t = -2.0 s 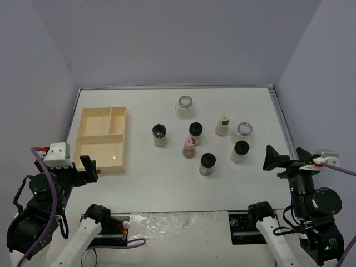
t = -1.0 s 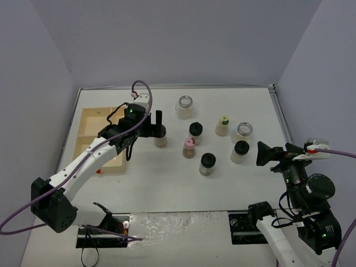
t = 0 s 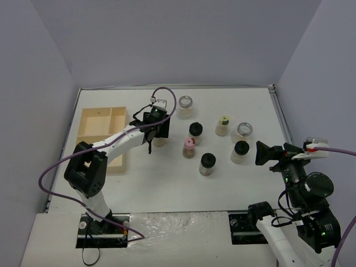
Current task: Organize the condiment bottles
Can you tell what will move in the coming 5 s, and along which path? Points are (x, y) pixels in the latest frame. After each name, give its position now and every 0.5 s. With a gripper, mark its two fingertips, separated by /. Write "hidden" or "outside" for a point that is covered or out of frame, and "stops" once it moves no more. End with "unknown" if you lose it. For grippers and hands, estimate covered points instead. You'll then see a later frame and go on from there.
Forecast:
black-capped bottle with tan contents: (159, 135) (131, 103) (95, 103) (89, 107) (90, 111) (92, 116) stops
robot's left gripper: (155, 131)/(165, 132) (139, 107)/(151, 108) (87, 99)/(99, 96) (83, 104)/(94, 101) (84, 109)/(95, 106) (86, 112)/(96, 109) (86, 114)/(96, 110) (83, 115)/(100, 109) (83, 108)/(101, 100) (156, 125)/(174, 131) (189, 119)/(204, 130)
robot's right gripper: (259, 142)/(283, 143) (256, 139)/(279, 141) (235, 137)/(255, 137) (235, 140)/(255, 138) (233, 142)/(253, 140) (232, 144)/(252, 141) (231, 145)/(251, 143) (231, 146)/(251, 144) (235, 146)/(255, 143) (237, 147)/(258, 144) (238, 148)/(258, 146)

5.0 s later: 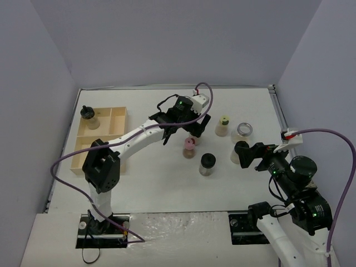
black-capped bottle with white contents: (195, 133) (195, 133) (194, 131) (143, 107) (103, 106) (102, 111) (102, 111) (103, 114) (103, 114) hidden (103, 114)
robot's left gripper: (190, 119)/(204, 129) (190, 126)/(204, 137) (192, 128)/(200, 134) (142, 104)/(154, 106) (97, 107)/(109, 104) (94, 113)/(105, 109) (95, 110)/(105, 106) (100, 115)/(109, 111) (98, 115)/(115, 109) (128, 105)/(147, 104) (187, 154)/(202, 167)

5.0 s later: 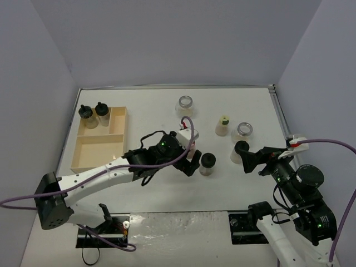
black-capped bottle with speckled contents: (207, 164) (207, 164) (204, 164) (192, 163) (115, 126) (88, 125) (87, 120) (87, 123) (86, 126) (86, 127) hidden
robot's left gripper: (184, 152)/(199, 165) (201, 158)/(215, 172) (205, 157)/(215, 166) (188, 156)/(198, 162) (104, 125)/(116, 122) (78, 124)/(89, 119) (77, 117)/(88, 112) (81, 123)/(91, 119) (80, 127)/(92, 122) (77, 131)/(95, 123) (89, 137)/(109, 131)
robot's right gripper: (241, 151)/(262, 147) (245, 153)/(267, 149) (247, 154)/(268, 150) (247, 155)/(268, 150) (245, 156)/(266, 151) (243, 157)/(263, 151) (241, 158)/(261, 152) (240, 158)/(260, 152) (240, 158)/(260, 153) (240, 145)/(260, 150) (236, 145)/(255, 152)

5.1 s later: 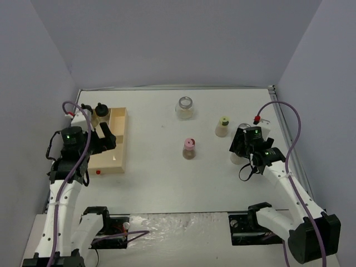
black-capped bottle with white contents: (240, 152) (238, 152) (229, 153) (195, 158) (166, 158) (158, 157) (158, 156) (158, 156) (158, 156) (158, 156) (130, 123)
robot's left gripper: (96, 141)/(115, 137) (99, 151)/(119, 150) (96, 153)/(117, 151) (95, 153)/(116, 151) (94, 154)/(115, 151) (101, 153)/(121, 152) (118, 150)/(137, 150) (144, 148)/(163, 152) (150, 149)/(168, 154) (154, 151)/(165, 154) (127, 121)/(139, 121)
robot's right gripper: (235, 146)/(255, 152) (233, 142)/(249, 147) (225, 147)/(236, 149) (177, 155)/(188, 149) (153, 155)/(162, 147) (149, 159)/(161, 148) (172, 147)/(190, 137) (207, 146)/(227, 141) (208, 150)/(228, 145) (209, 152)/(229, 147) (208, 153)/(228, 148)

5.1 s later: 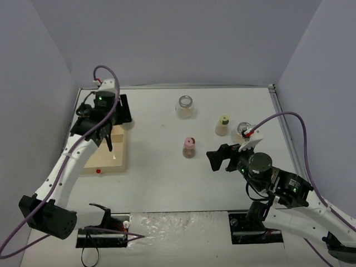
black-capped bottle with white contents: (125, 117) (102, 121) (100, 124) (101, 126) stops
pink-capped spice bottle: (189, 148) (189, 148) (189, 148) (189, 148) (189, 148) (189, 148) (189, 148) (189, 148) (189, 147) (167, 121) (116, 105)
robot's left gripper: (117, 116)/(129, 114) (92, 119)/(103, 115) (92, 119)/(103, 114) (97, 125)/(107, 121) (95, 126)/(112, 120) (147, 126)/(165, 132) (183, 138)/(194, 151) (189, 138)/(196, 150) (189, 142)/(192, 148) (163, 115)/(169, 118) (113, 102)/(120, 101)

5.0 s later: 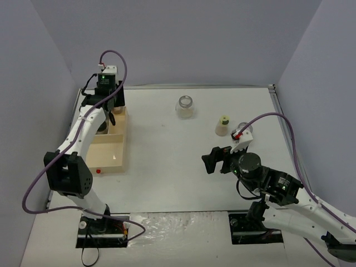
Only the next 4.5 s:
pink-capped spice bottle: (116, 104) (118, 112) stops
yellow-capped spice bottle: (222, 126) (222, 126) (222, 126) (222, 126) hidden (222, 126) (212, 128) (198, 133) (170, 152) (164, 156)
robot's left gripper: (114, 101)/(122, 101) (114, 110)/(121, 109) (116, 111)/(123, 110) (112, 112)/(128, 109) (115, 107)/(135, 105) (109, 151)/(129, 153) (103, 153)/(123, 153) (101, 153)/(122, 153) (103, 153)/(124, 154) (115, 151)/(134, 154)
robot's right gripper: (203, 157)/(222, 151) (203, 157)/(222, 151) (201, 157)/(221, 152) (200, 157)/(220, 151) (208, 129)/(228, 129) (217, 117)/(234, 117) (219, 120)/(226, 119) (180, 135)/(186, 131) (161, 154)/(166, 148) (165, 159)/(175, 144)

